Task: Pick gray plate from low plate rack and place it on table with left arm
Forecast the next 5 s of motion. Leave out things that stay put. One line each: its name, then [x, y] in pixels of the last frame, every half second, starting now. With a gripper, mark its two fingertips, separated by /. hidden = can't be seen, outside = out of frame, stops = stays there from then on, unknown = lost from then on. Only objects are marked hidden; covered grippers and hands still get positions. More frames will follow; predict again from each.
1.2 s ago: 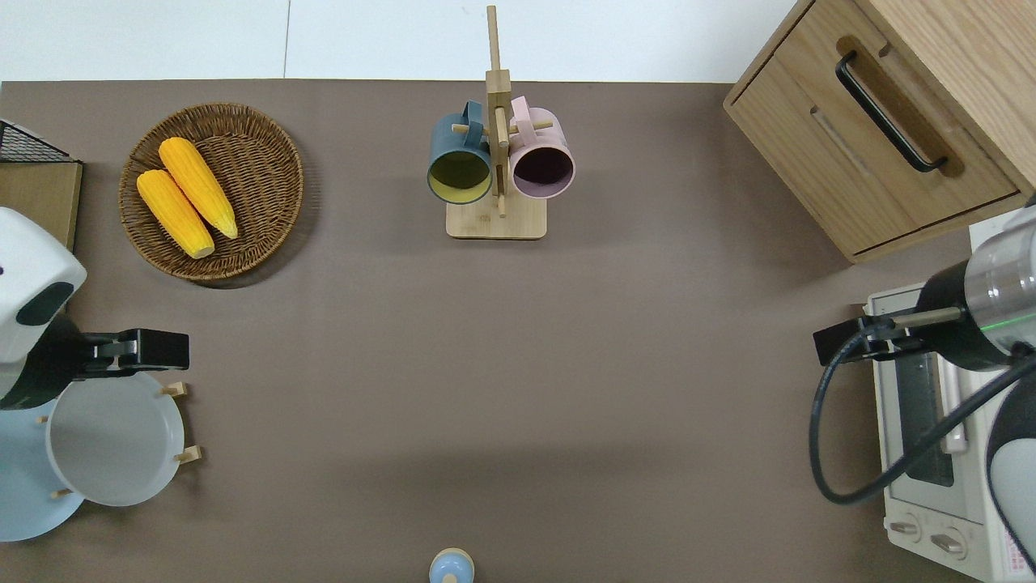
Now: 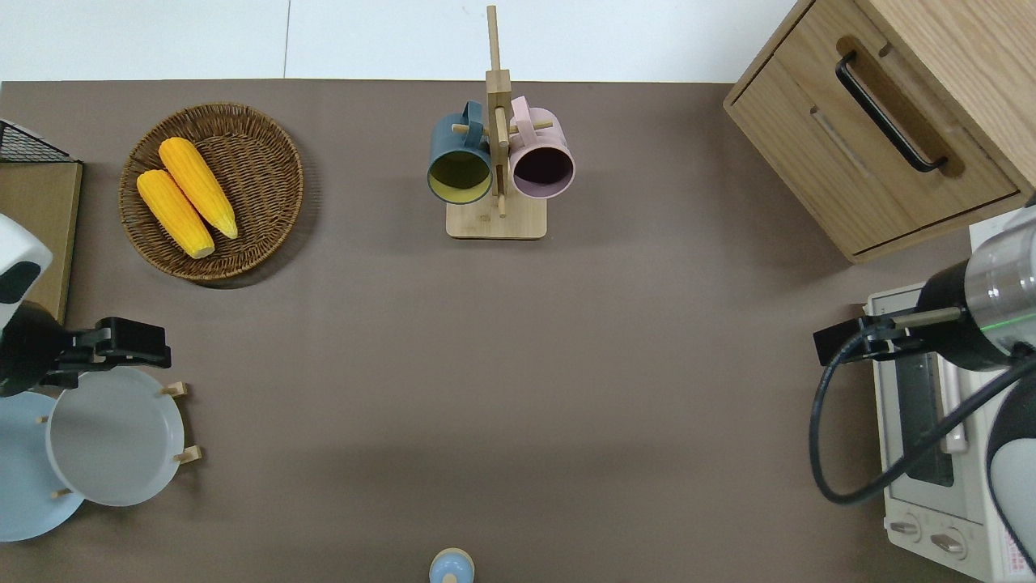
gray plate: [115, 437] [115, 437] [117, 437] [122, 435] [138, 428] [153, 421] [223, 414] [283, 414] [310, 423] stops
robot's left gripper: [132, 380]/[39, 392] [118, 396]/[28, 403] [111, 407]/[28, 412] [81, 413]/[64, 414] [53, 411]/[40, 412] [105, 398]/[92, 399] [218, 390]/[208, 391] [270, 396]/[261, 397] [281, 407]/[249, 411] [289, 404]/[229, 412] [269, 375]/[203, 386]

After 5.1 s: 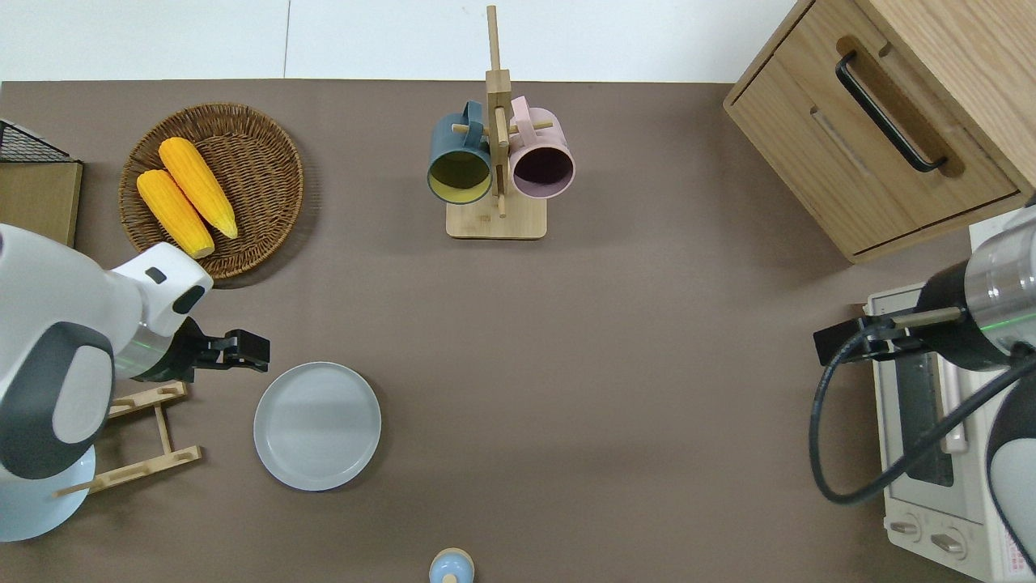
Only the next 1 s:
robot's left gripper: [256, 356]/[187, 367] [195, 328]/[115, 340] [143, 353]/[48, 361]

